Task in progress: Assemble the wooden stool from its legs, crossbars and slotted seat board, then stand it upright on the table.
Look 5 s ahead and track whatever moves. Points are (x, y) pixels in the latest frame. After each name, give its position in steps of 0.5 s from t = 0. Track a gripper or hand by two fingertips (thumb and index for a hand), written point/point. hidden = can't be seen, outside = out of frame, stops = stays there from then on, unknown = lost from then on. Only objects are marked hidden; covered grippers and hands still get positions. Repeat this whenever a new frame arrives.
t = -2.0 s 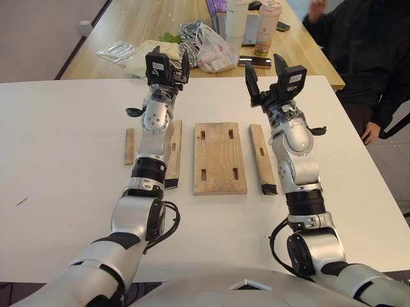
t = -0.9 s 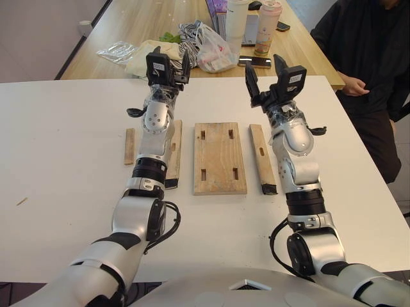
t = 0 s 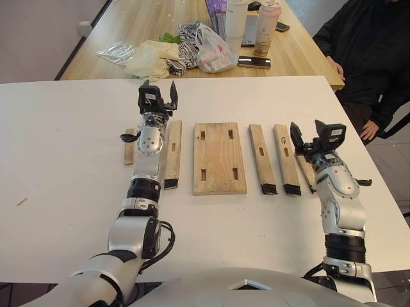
short wooden crossbar: (307, 172) (307, 172) (302, 164) (290, 145) (278, 125) (263, 114) (245, 117) (237, 118) (234, 117) (212, 112) (172, 111)
left gripper: (148, 79)/(173, 81) (150, 81)/(176, 82) (161, 84)/(186, 84) (185, 88)/(207, 85) (209, 91)/(228, 86) (225, 96)/(241, 89) (228, 102)/(240, 93) (231, 104)/(239, 97) (229, 102)/(235, 96) (206, 96)/(212, 91) (163, 96)/(171, 90)
right gripper: (292, 122)/(316, 120) (290, 156)/(311, 154) (291, 156)/(311, 155) (282, 141)/(299, 139) (272, 126)/(286, 123) (258, 118)/(271, 114) (240, 123)/(252, 118) (233, 124)/(244, 119) (232, 124)/(246, 117) (233, 126)/(257, 113) (241, 127)/(266, 116)
hand on the left: (341, 70)/(344, 79) (351, 79)/(356, 87) (353, 75)/(357, 83) (354, 63)/(357, 70) (355, 51)/(357, 58) (358, 44)/(360, 51) (364, 44)/(367, 51) (365, 48)/(367, 55) (360, 60)/(363, 66) (350, 73)/(353, 80) outside
hand on the right: (362, 130)/(361, 137) (380, 131)/(381, 138) (380, 126)/(381, 132) (376, 114)/(377, 120) (373, 102)/(374, 107) (373, 94)/(374, 99) (379, 94)/(382, 98) (382, 96)/(384, 100) (380, 109)/(382, 114) (373, 127)/(374, 133) (362, 135)/(362, 140)

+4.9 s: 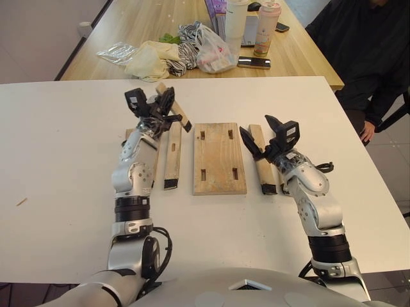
short wooden crossbar: (174, 107) (163, 123) (160, 130) (163, 132) (166, 135) (168, 132) (171, 129) (166, 127) (167, 127) (167, 124) (171, 112)
slotted wooden leg: (174, 154) (174, 154) (172, 155) (172, 155) (173, 155) (174, 152) (176, 150) (174, 149) (175, 149) (176, 144) (187, 128)
dark smartphone: (281, 27) (281, 27) (281, 27) (281, 27) (281, 27) (281, 27) (281, 27) (281, 27) (281, 27) (284, 28) (303, 31)
left gripper: (165, 93)/(173, 87) (155, 108)/(161, 104) (152, 115)/(157, 111) (157, 120)/(164, 115) (162, 123)/(170, 119) (164, 122)/(172, 117) (167, 121)/(176, 116) (159, 130)/(172, 131) (159, 143)/(176, 149) (160, 149)/(178, 155) (175, 141)/(187, 142)
right gripper: (240, 127)/(265, 115) (243, 130)/(268, 119) (242, 132)/(268, 121) (241, 133)/(266, 122) (241, 133)/(266, 122) (241, 132)/(266, 120) (240, 132)/(266, 120) (241, 135)/(266, 123) (240, 136)/(265, 124) (239, 137)/(264, 125) (237, 130)/(258, 121)
hand on the left: outside outside (346, 79)/(348, 86) (345, 80)/(347, 87) (345, 82)/(347, 89) (344, 78)/(345, 84) (356, 60)/(358, 67) (352, 45)/(352, 50) (314, 29)/(307, 27) (292, 23)/(280, 20) (307, 27)/(298, 28)
hand on the right: (361, 135)/(361, 141) (366, 134)/(366, 139) (371, 131)/(372, 137) (370, 131)/(371, 137) (367, 133)/(368, 139) (374, 129)/(375, 134) (380, 108)/(382, 113) (377, 98)/(380, 103) (374, 108)/(375, 114) (372, 97)/(370, 103) (373, 62)/(365, 68)

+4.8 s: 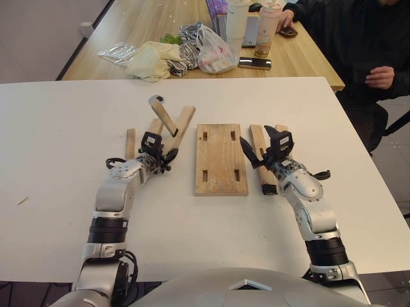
short wooden crossbar: (165, 118) (181, 102) (195, 89) (200, 87) (203, 91) (207, 92) (226, 85) (237, 86) (234, 102) (229, 117) (228, 127)
slotted wooden leg: (177, 136) (202, 116) (225, 99) (233, 96) (237, 101) (239, 102) (253, 98) (266, 98) (265, 113) (263, 128) (262, 137)
dark smartphone: (287, 31) (328, 31) (360, 30) (359, 23) (360, 22) (362, 21) (365, 17) (365, 17) (352, 20) (320, 29) (299, 33)
left gripper: (163, 146)/(177, 149) (192, 133)/(202, 131) (215, 122)/(222, 117) (219, 122)/(226, 119) (223, 126)/(229, 124) (220, 125)/(227, 123) (190, 111)/(202, 106) (159, 94)/(182, 88) (160, 96)/(185, 91) stops
right gripper: (240, 137)/(265, 125) (233, 121)/(249, 115) (227, 105)/(236, 105) (227, 96)/(235, 95) (226, 96)/(234, 95) (229, 97)/(237, 96) (245, 93)/(252, 93) (254, 100)/(261, 96) (251, 118)/(258, 111) (248, 134)/(255, 125) (248, 145)/(254, 134)
hand on the left: (293, 28)/(279, 31) (329, 25)/(326, 25) (357, 21)/(365, 17) (359, 15)/(369, 7) (358, 14)/(368, 8) (359, 13)/(371, 8) (359, 10)/(371, 3) (359, 10)/(371, 4) (348, 14)/(355, 9) (321, 24)/(315, 24) (302, 29)/(293, 29)
hand on the right: (372, 72)/(366, 78) (376, 48)/(364, 54) (379, 26)/(363, 32) (376, 16)/(362, 22) (375, 15)/(361, 22) (377, 14)/(363, 21) (383, 9)/(368, 17) (382, 8)/(367, 16) (368, 14)/(354, 22) (331, 31)/(321, 39) (308, 43)/(299, 53)

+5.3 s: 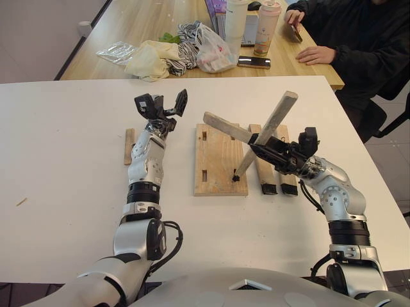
short wooden crossbar: (230, 129) (227, 132) (224, 136) (224, 153) stops
slotted wooden leg: (264, 138) (263, 139) (262, 138) (262, 149) stops
wooden leg with circle mark: (285, 160) (285, 160) (285, 160) (285, 160) (285, 160) (285, 160) (285, 160) (286, 159) (287, 158) (284, 109) (263, 84)
dark smartphone: (295, 32) (290, 31) (294, 32) (299, 32) (288, 33) (287, 38) (289, 36) stops
left gripper: (163, 95)/(186, 89) (163, 97)/(186, 90) (163, 98)/(186, 91) (161, 103)/(183, 95) (161, 104)/(184, 95) (161, 104)/(183, 95) (161, 105)/(183, 97) (160, 106)/(182, 98) (160, 107)/(182, 99) (176, 84)/(199, 81) (211, 76)/(227, 79)
right gripper: (250, 146)/(256, 135) (248, 148)/(254, 136) (249, 150)/(255, 135) (250, 165)/(255, 145) (249, 168)/(254, 146) (266, 173)/(274, 139) (279, 144)/(298, 127) (279, 152)/(297, 142) (279, 161)/(297, 157) (277, 117)/(296, 112) (262, 101)/(278, 94)
hand on the left: (299, 28)/(295, 23) (293, 24)/(288, 20) (298, 25)/(293, 22) (302, 24)/(297, 24) (290, 28)/(279, 35) (288, 29)/(279, 37) (288, 29)/(280, 36) (288, 31)/(280, 38) stops
hand on the right: (307, 48)/(296, 58) (307, 48)/(296, 58) (307, 47)/(297, 58) (306, 47)/(301, 54) (288, 33)/(282, 35) (289, 36)/(284, 42) (290, 35)/(285, 42) (290, 37)/(284, 45) stops

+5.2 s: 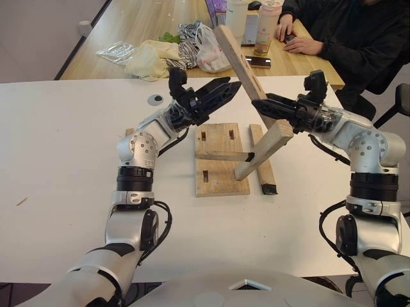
wooden leg with circle mark: (250, 81) (245, 81) (240, 81) (235, 82) (208, 107) (186, 127) (173, 137) (168, 146) (173, 145) (178, 145) (179, 151)
left gripper: (230, 77)/(242, 82) (235, 77)/(244, 81) (239, 77)/(247, 80) (244, 77)/(249, 79) (216, 101)/(221, 108) (193, 120)/(198, 131) (183, 132)/(186, 145) (179, 141)/(180, 156) (186, 140)/(187, 157) (192, 141)/(193, 159) (193, 148)/(193, 166)
right gripper: (252, 102)/(266, 94) (249, 103)/(263, 96) (247, 104)/(259, 97) (245, 106)/(256, 99) (303, 84)/(310, 77) (338, 73)/(343, 65) (335, 79)/(339, 74) (325, 90)/(331, 91) (320, 94)/(326, 97) (318, 97)/(324, 101) (317, 99)/(323, 102)
hand on the right: (291, 40)/(284, 49) (292, 38)/(287, 48) (293, 36)/(290, 47) (295, 35)/(293, 46) (294, 36)/(292, 46) stops

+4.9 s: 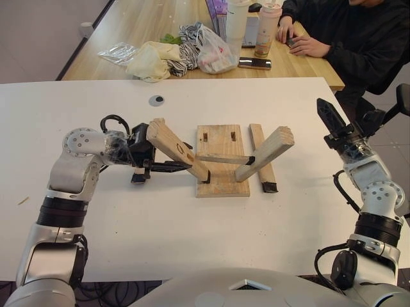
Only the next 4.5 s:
short wooden crossbar: (225, 158) (225, 159) (223, 162) hidden hidden hidden hidden hidden (251, 138) (261, 145)
slotted wooden leg: (265, 154) (265, 154) (262, 157) (265, 151) (272, 139) (274, 134) (277, 131) (281, 129) (285, 126) (273, 121)
wooden leg with circle mark: (179, 151) (182, 150) (183, 153) (191, 150) (203, 142) (208, 139) (212, 138) (216, 137) (220, 136) (261, 158)
slotted wooden leg: (263, 157) (263, 157) (263, 157) (263, 158) (263, 158) (264, 158) (266, 157) (269, 156) (271, 156) (277, 155)
slotted wooden seat board: (222, 161) (222, 161) (219, 164) (222, 160) (229, 152) (230, 148) (232, 147) (234, 145) (235, 144) (230, 166)
left gripper: (192, 148)/(192, 166) (195, 146)/(195, 164) (195, 151)/(196, 168) (201, 147)/(203, 164) (211, 137)/(215, 154) (216, 135)/(219, 151) (215, 131)/(220, 148) (214, 127)/(221, 144) (212, 122)/(221, 141) (242, 139)/(250, 163)
right gripper: (318, 98)/(324, 102) (316, 100)/(322, 104) (313, 103)/(319, 107) (281, 113)/(291, 105) (229, 126)/(245, 101) (218, 128)/(232, 100) (234, 140)/(246, 114) (254, 154)/(264, 130) (275, 169)/(283, 147) (271, 157)/(279, 141)
hand on the left: (291, 36)/(283, 43) (296, 38)/(287, 40) (296, 37)/(287, 39) (296, 38)/(287, 40) (295, 39)/(286, 42) (294, 42)/(285, 45) (295, 39)/(286, 43) (296, 36)/(287, 39) (298, 33)/(289, 35) (291, 37)/(284, 39)

